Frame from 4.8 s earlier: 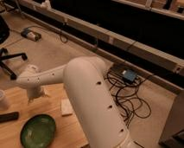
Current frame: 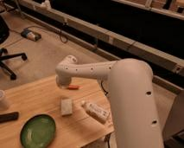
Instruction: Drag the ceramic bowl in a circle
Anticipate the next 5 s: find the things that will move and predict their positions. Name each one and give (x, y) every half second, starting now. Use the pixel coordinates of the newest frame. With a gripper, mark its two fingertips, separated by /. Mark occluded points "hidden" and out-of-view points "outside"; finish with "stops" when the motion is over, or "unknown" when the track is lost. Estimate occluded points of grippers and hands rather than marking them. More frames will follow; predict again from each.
robot's right gripper: (69, 89)/(53, 89) (65, 92)/(49, 93) (55, 103)/(36, 108) (52, 111)/(33, 120) (53, 115)/(35, 123) (54, 116)/(36, 125) (56, 116)/(38, 123) (59, 112)/(41, 118) (62, 108)/(46, 113) (52, 111)/(36, 120) (46, 116)/(31, 129)

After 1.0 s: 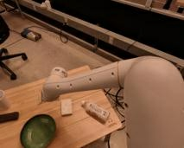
green ceramic bowl: (38, 132) (38, 132) (38, 132) (38, 132) (38, 132) (38, 132) (38, 132) (38, 132) (38, 132) (37, 132) (34, 131)
robot's right gripper: (55, 103)/(36, 108) (52, 111)/(33, 120) (53, 115)/(35, 123) (54, 116)/(36, 125) (56, 116)/(38, 123) (59, 112)/(41, 118) (62, 108)/(46, 113) (52, 111)/(36, 120) (46, 116)/(31, 129) (46, 119)/(39, 126) (44, 121)/(43, 122)

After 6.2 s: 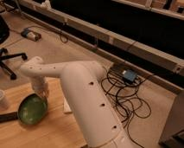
green ceramic bowl: (33, 109) (41, 109) (50, 108) (59, 107) (50, 124) (37, 127) (36, 112) (49, 103) (60, 113) (57, 124) (63, 118)
robot's right gripper: (46, 101)/(45, 101) (54, 94)/(53, 94) (64, 95)/(63, 95) (72, 104)/(71, 104) (65, 118)/(64, 119) (50, 118)/(49, 119) (49, 103)/(48, 104) (61, 93)/(60, 94) (73, 105)/(72, 105) (72, 117)/(71, 117) (76, 111)/(75, 112)

